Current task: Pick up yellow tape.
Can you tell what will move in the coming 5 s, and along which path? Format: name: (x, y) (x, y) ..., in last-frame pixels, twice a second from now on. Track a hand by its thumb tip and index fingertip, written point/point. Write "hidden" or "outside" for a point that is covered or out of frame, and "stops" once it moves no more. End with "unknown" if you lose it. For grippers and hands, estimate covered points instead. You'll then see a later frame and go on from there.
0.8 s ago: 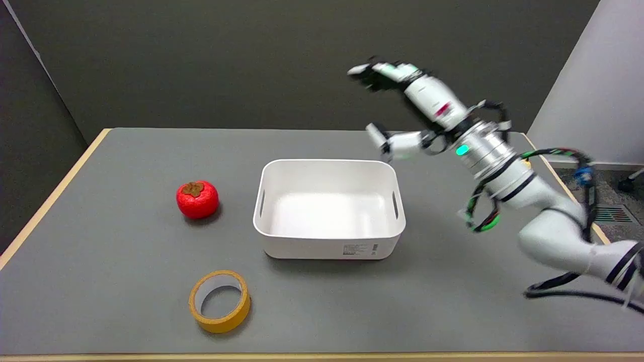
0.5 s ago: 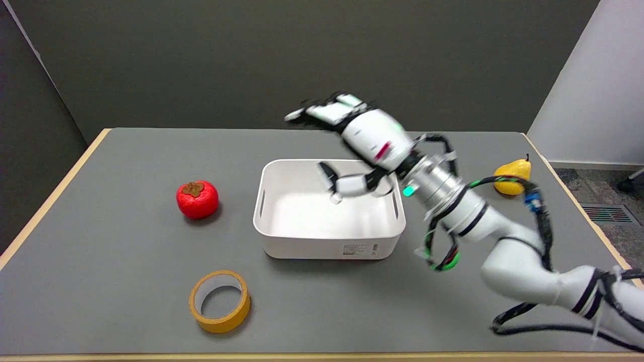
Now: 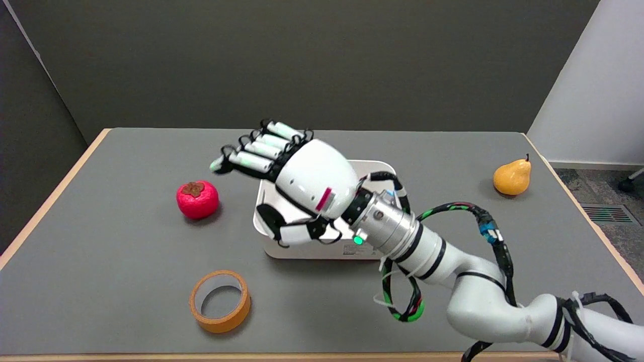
yellow tape roll: (220, 302) (220, 302) (220, 302) (220, 302) (220, 302) (220, 302) (220, 302) (220, 302) (225, 303) (229, 304) (240, 283)
white five-fingered robot hand: (260, 208)/(212, 168) (268, 252)/(214, 215) (280, 287)/(223, 255) (279, 296)/(224, 270) (262, 299)/(208, 272) (249, 303)/(196, 276) (252, 306)/(203, 286) (259, 309)/(221, 293) (257, 310)/(226, 293) (256, 311)/(231, 294) (250, 305)/(230, 285)

